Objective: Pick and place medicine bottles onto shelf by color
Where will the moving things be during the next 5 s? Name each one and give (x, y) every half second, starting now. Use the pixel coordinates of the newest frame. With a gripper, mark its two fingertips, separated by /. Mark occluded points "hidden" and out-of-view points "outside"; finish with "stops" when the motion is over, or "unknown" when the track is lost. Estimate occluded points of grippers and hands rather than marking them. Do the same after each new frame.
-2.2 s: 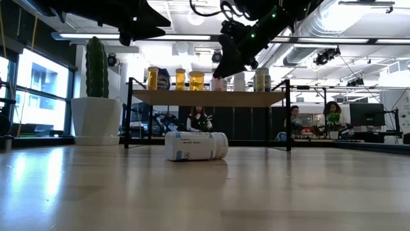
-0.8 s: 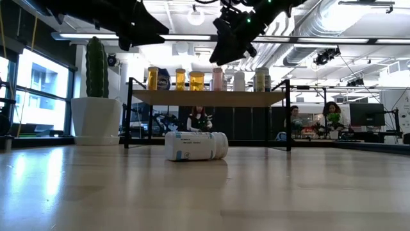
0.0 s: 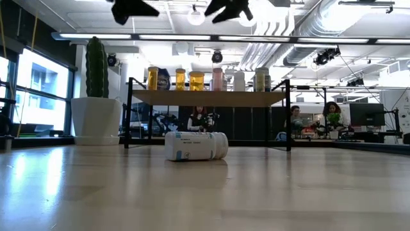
white medicine bottle with blue label: (196, 146) (196, 146) (196, 146) (196, 146) (196, 146) (196, 146) (196, 146) (199, 146) (200, 146) (196, 140) (203, 93)
robot's left gripper: (160, 17)/(160, 4) outside outside (168, 32)/(166, 15) (168, 70)/(171, 53) (190, 88)/(197, 71) (189, 127)/(198, 123) (186, 146)/(194, 146) (188, 159)/(194, 163) (186, 161)/(188, 162) (197, 115)/(199, 108)
robot's right gripper: (205, 18)/(212, 24) outside/(222, 2) (222, 2)/(227, 9) (226, 8)/(232, 14) (229, 11)/(234, 16) (229, 11)/(234, 17) (229, 11)/(234, 17) (229, 11)/(234, 17) (229, 11)/(234, 17) (229, 11)/(234, 16) (230, 4)/(236, 11)

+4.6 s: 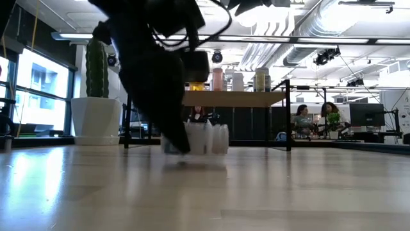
white medicine bottle with blue label: (195, 139) (206, 82) (200, 47) (195, 11) (187, 2) (183, 1) stops
robot's left gripper: (185, 156)/(187, 157) (200, 104)/(202, 95) (206, 53)/(208, 40) (201, 24)/(202, 11) (192, 11)/(194, 1) (190, 7)/outside (180, 8)/(189, 1) (176, 8)/(185, 7) (178, 2)/(186, 3) stops
robot's right gripper: (229, 11)/(234, 16) (231, 2)/(237, 9) outside outside outside outside outside outside outside stops

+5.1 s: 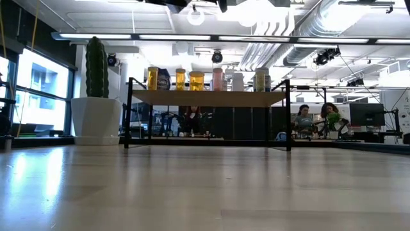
white medicine bottle with blue label: (181, 1) (194, 13) (196, 26) (198, 40) (196, 60) (198, 76) (200, 82) stops
robot's left gripper: (177, 3)/(187, 3) (169, 17)/(181, 16) (167, 20)/(179, 19) (165, 25)/(178, 23) (166, 25)/(178, 23) (165, 27)/(177, 25) (165, 27)/(177, 25) (164, 30)/(176, 28) (164, 30)/(176, 28) (163, 31)/(175, 30) (164, 34)/(176, 33)
robot's right gripper: outside (200, 5)/(203, 12) (208, 16)/(210, 21) (201, 30)/(203, 34) (197, 51)/(199, 54) (198, 70)/(199, 72) (200, 74)/(201, 76) (201, 75)/(202, 77) (201, 75)/(202, 77) (200, 74)/(201, 76) (196, 69)/(198, 71)

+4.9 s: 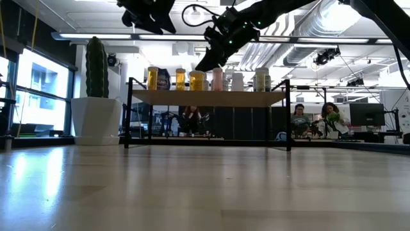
robot's left gripper: (163, 33)/(175, 32) (163, 29)/(172, 24) (143, 28)/(144, 14) (126, 41)/(120, 22) (116, 61)/(105, 44) (115, 72)/(106, 57) stops
robot's right gripper: (196, 69)/(198, 71) (196, 59)/(199, 61) (186, 30)/(191, 36) outside outside outside outside (326, 6)/(321, 22) (329, 37)/(323, 53) (324, 59)/(319, 74) (324, 60)/(318, 73)

